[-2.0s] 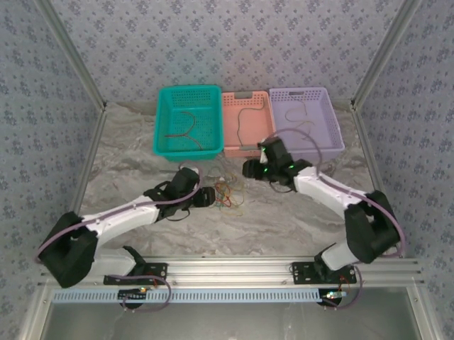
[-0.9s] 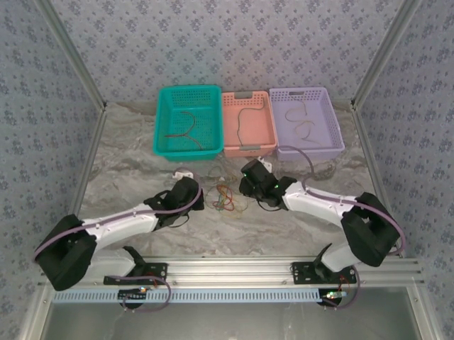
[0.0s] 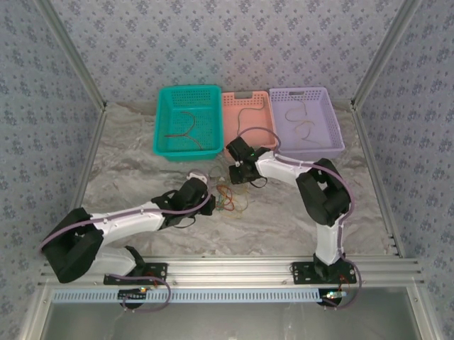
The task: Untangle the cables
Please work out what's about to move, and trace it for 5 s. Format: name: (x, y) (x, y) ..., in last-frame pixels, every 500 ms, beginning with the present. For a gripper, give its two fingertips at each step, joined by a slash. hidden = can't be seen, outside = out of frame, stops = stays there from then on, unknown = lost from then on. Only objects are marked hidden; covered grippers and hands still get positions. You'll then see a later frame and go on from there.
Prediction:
yellow cable: (231, 195) (231, 195) (231, 193) (239, 176) (259, 160) (281, 146) (297, 124) (315, 97) (307, 106) (274, 148) (265, 168)
yellow cable: (233, 205) (233, 205) (232, 203) (223, 203) (214, 205) (207, 207) (204, 205) (203, 202) stops
red cable: (224, 198) (224, 198) (225, 194) (216, 184) (203, 186) (190, 193) (183, 194) (177, 195) (175, 195) hidden hidden
green cable: (220, 202) (220, 202) hidden (209, 182) hidden hidden hidden (175, 203) (175, 203) (175, 203) hidden
robot's left gripper: (211, 200)/(213, 200) (211, 202)/(222, 203) (217, 198)/(217, 198) (203, 186)/(203, 186) (184, 197)/(184, 197) (179, 194)/(179, 194) (178, 194)/(179, 194) (169, 198)/(176, 197) (181, 171)/(194, 167) (193, 174)/(205, 166) (214, 187)/(227, 181)
robot's right gripper: (236, 178)/(244, 176) (240, 183)/(244, 182) (253, 184)/(254, 184) (286, 161)/(287, 161) (307, 142)/(308, 142) (334, 117)/(334, 117) (357, 73)/(358, 73) (370, 56)/(371, 56) (340, 81)/(341, 81) (287, 124)/(288, 124) (297, 160)/(297, 160)

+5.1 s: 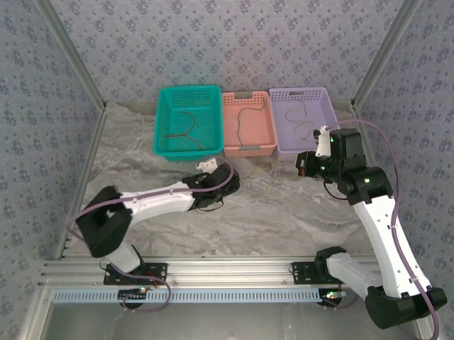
yellow cable: (267, 169) (270, 174) (270, 176) (238, 145) (227, 110) (235, 120) (252, 131) (263, 133) (290, 125) (287, 115) (304, 101)
yellow cable: (202, 201) (202, 201) (202, 201) (202, 201) (202, 201) (202, 199) (203, 198) (204, 198) (206, 196) (204, 191) hidden
robot's left gripper: (219, 186)/(232, 180) (222, 175)/(230, 170) (228, 153)/(228, 153) (185, 70)/(185, 70) (195, 43)/(195, 43) (221, 55)/(221, 55) (246, 70)/(246, 70) (240, 77)/(251, 76) (200, 128)/(215, 127) (198, 183)/(207, 182) (200, 191)/(200, 191)
robot's right gripper: (298, 160)/(298, 160) (304, 164)/(305, 164) (306, 169)/(306, 169) (285, 182)/(285, 182) (262, 194)/(268, 192) (265, 142)/(279, 138) (249, 103)/(264, 96) (268, 93)/(268, 93) (319, 44)/(320, 44) (345, 2)/(346, 2) outside

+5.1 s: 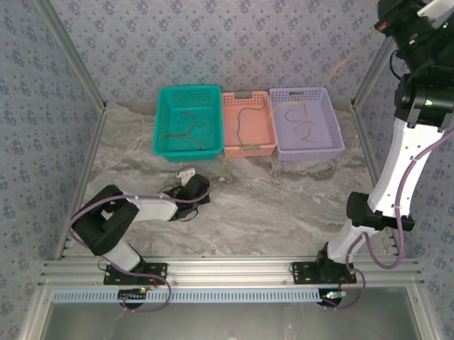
yellow cable: (309, 98) (358, 85) (342, 80) (336, 81) (327, 94) (316, 110) (305, 125) stops
robot's left gripper: (200, 191)/(200, 191) (186, 193)/(189, 191) (192, 190)/(209, 188) (196, 194)/(213, 195) (197, 197)/(214, 198) (199, 197)/(216, 199) (197, 196)/(214, 198) (189, 196)/(208, 197) (150, 196)/(164, 186) (164, 198)/(174, 190) (164, 196)/(174, 188)
robot's right gripper: outside outside outside outside outside (309, 79)/(310, 80) (309, 94)/(319, 99) (323, 108)/(334, 114) (229, 180)/(242, 178) (197, 180)/(212, 183) (199, 180)/(208, 186)

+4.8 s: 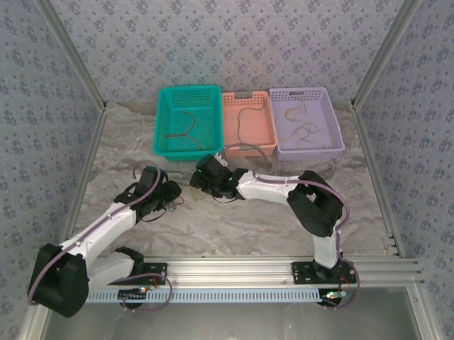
yellow cable: (198, 191) (200, 192) (214, 184) (232, 183) (250, 181) (263, 181) (256, 182) (244, 192) (240, 192) (238, 189) (236, 186)
red cable: (170, 198) (170, 198) (171, 195) (172, 192) (172, 189) (173, 187) (173, 187) (172, 187) hidden hidden hidden
green cable: (171, 205) (171, 205) (174, 201) (176, 197) (178, 194) (180, 191) (180, 191) hidden hidden hidden hidden
robot's left gripper: (166, 197)/(176, 189) (160, 195)/(170, 187) (163, 191)/(163, 191) (162, 192)/(162, 192) (161, 190)/(163, 189) (160, 191)/(160, 191) (163, 171)/(175, 165) (192, 179)/(204, 177) (243, 179)/(256, 182) (256, 172)/(261, 174) (246, 157)/(246, 157)
robot's right gripper: (196, 180)/(208, 186) (206, 183)/(206, 183) (244, 166)/(245, 166) (288, 159)/(289, 159) (304, 149)/(305, 149) (325, 132)/(325, 132) (295, 122)/(295, 122) (269, 167)/(269, 167) (264, 157)/(264, 157) (263, 154)/(263, 155) (268, 149)/(278, 154)

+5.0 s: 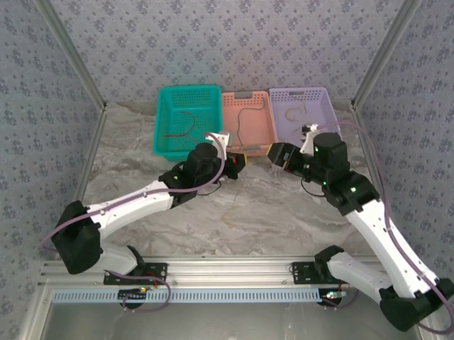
yellow cable: (236, 186) (237, 187) (236, 187) (242, 176) (248, 163) (252, 158) (251, 163) (256, 157) (266, 142) (283, 121) (299, 86)
robot's left gripper: (246, 156)/(246, 156) (243, 157)/(243, 157) (242, 157)/(242, 157) (242, 156)/(242, 156) (242, 151)/(242, 151) (243, 156)/(243, 156) (243, 155)/(243, 155) (247, 159)/(247, 159) (249, 159)/(253, 159) (229, 165)/(243, 167) (196, 189)/(209, 191)
robot's right gripper: (269, 149)/(279, 154) (249, 157)/(256, 159) (254, 159)/(266, 162) (254, 154)/(255, 154) (283, 116)/(284, 116) (275, 137)/(288, 134) (266, 165)/(273, 177) (262, 144)/(261, 160) (282, 120)/(282, 121) (296, 60)/(296, 60) (319, 21)/(319, 21)

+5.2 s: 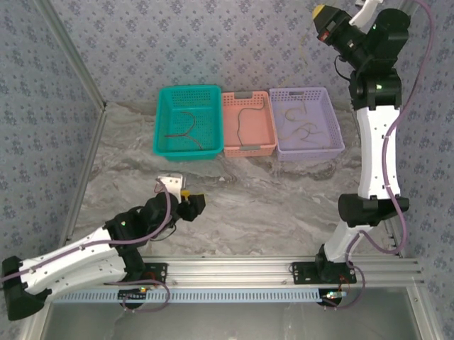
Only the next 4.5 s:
yellow cable: (302, 71) (306, 99) (305, 110) (303, 117) (302, 124) stops
red cable: (172, 187) (172, 187) (172, 187) (172, 187) (172, 187) (172, 187) (171, 187) (170, 186) (183, 180) (196, 173)
green cable: hidden (180, 191) (180, 191) (180, 191) (180, 191) (180, 191) (180, 191) (180, 191) (191, 185) (202, 177)
robot's left gripper: (190, 193)/(203, 195) (179, 192)/(192, 193) (193, 152)/(208, 157) (241, 121)/(255, 125) (236, 126)/(250, 129) (157, 182)/(168, 175) (149, 189)/(159, 178) (152, 190)/(161, 181) (154, 192)/(162, 183) (170, 185)/(179, 178)
robot's right gripper: (318, 9)/(318, 9) (326, 28)/(326, 29) (312, 79)/(312, 80) (304, 104)/(307, 105) (305, 106)/(315, 111) (227, 163)/(237, 163) (186, 186)/(196, 191) (181, 184)/(188, 190) (183, 187)/(183, 187) (206, 172)/(206, 172)

